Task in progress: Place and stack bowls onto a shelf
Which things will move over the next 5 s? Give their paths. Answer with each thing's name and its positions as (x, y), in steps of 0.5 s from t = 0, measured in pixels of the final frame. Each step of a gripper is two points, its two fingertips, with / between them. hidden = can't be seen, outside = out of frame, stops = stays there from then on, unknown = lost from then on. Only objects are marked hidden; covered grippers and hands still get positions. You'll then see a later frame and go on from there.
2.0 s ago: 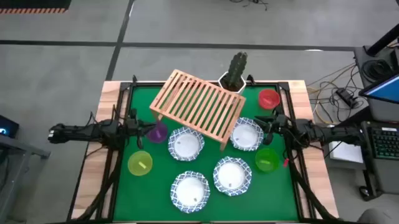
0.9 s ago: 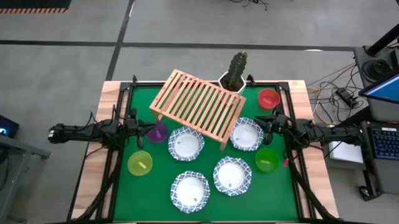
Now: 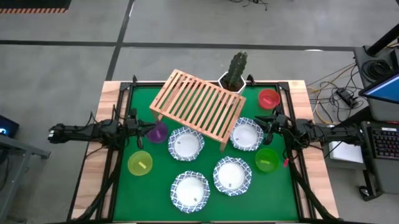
robot's left gripper: (156, 125)/(156, 125) (156, 124)/(156, 124) (147, 113)/(147, 113) (151, 115)/(151, 115) (156, 119)/(156, 119) (152, 118)/(152, 118) stops
robot's right gripper: (252, 121)/(253, 118) (252, 121)/(253, 118) (254, 117)/(254, 116) (249, 114)/(250, 113) (246, 136)/(247, 134) (242, 153)/(243, 150) (249, 146)/(250, 144) (246, 151)/(247, 149) (246, 152)/(246, 149) (234, 152)/(235, 146) (240, 151)/(241, 146)

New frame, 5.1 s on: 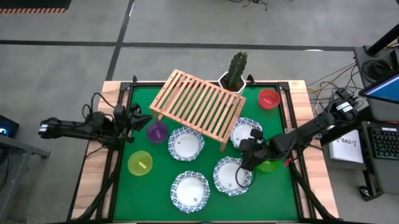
blue patterned paper bowl: (246, 134) (246, 134) (246, 136) (247, 135) (235, 126) (214, 112) (198, 101) (182, 91) stops
robot's right gripper: (239, 152)/(241, 147) (240, 152)/(241, 149) (243, 150)/(243, 149) (248, 144)/(248, 143) (239, 143)/(239, 143) (215, 120)/(215, 120) (191, 106)/(191, 106) (185, 104)/(185, 103) (187, 107)/(187, 101) (196, 116)/(198, 109) (230, 130)/(234, 124)

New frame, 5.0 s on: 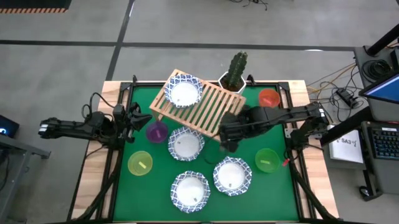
red plastic bowl: (269, 99) (269, 99) (269, 99) (270, 98) (272, 96) (273, 95) (248, 99) (225, 107) (217, 106) stops
robot's right gripper: (230, 130)/(234, 124) (253, 105)/(258, 101) (264, 98)/(269, 96) (258, 101)/(263, 100) (260, 102)/(262, 101) (265, 94)/(265, 94) (248, 100)/(248, 100) (220, 122)/(220, 121) (215, 116)/(215, 116) (214, 116)/(215, 113) (221, 130)/(222, 126)

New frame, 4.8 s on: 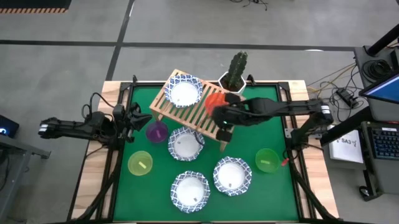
blue patterned paper bowl: (186, 144) (186, 144) (186, 144) (186, 144) (187, 143) (187, 147) (190, 152) (192, 117) (186, 89) (180, 85) (179, 86)
robot's left gripper: (151, 116)/(151, 116) (157, 128)/(157, 128) (177, 153)/(177, 153) (178, 160)/(177, 164) (178, 155)/(178, 160) (177, 160)/(177, 160) (175, 167)/(175, 167) (178, 132)/(178, 132) (173, 95)/(173, 95) (174, 98)/(174, 99) (175, 98)/(176, 105)
robot's right gripper: (217, 120)/(218, 115) (224, 153)/(224, 147) (227, 157)/(227, 152) (230, 155)/(230, 150) stops

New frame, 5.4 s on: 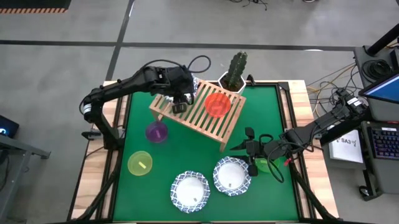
green plastic bowl: (267, 160) (267, 160) (267, 160) (267, 160) (267, 159) (267, 157) (253, 131) (236, 104) (222, 98) (218, 103) (218, 103)
robot's left gripper: (186, 91)/(187, 96) (194, 103)/(194, 105) (190, 135)/(190, 137) (177, 127)/(177, 129) stops
robot's right gripper: (230, 156)/(230, 151) (231, 158)/(231, 153) (237, 162)/(238, 160) (256, 156)/(260, 154) (252, 159)/(258, 157) (257, 159)/(257, 158) (250, 147)/(250, 147) (231, 116)/(231, 116) (218, 107)/(218, 107) (217, 108)/(218, 105) (214, 108)/(215, 106)

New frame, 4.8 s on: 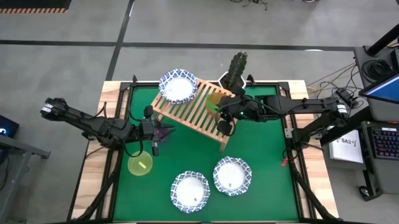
robot's left gripper: (175, 126)/(175, 128) (175, 126)/(175, 128) (175, 126)/(175, 128) (175, 127)/(175, 129) (169, 138)/(170, 139) (160, 180)/(161, 181) (142, 173)/(144, 174) (147, 167)/(148, 168) (146, 166)/(152, 169) (147, 167)/(151, 170) (153, 170)/(158, 174)
robot's right gripper: (215, 107)/(216, 105) (212, 108)/(212, 108) (214, 104)/(214, 104) (214, 107)/(214, 107) (226, 139)/(226, 139) (233, 148)/(233, 148) stops

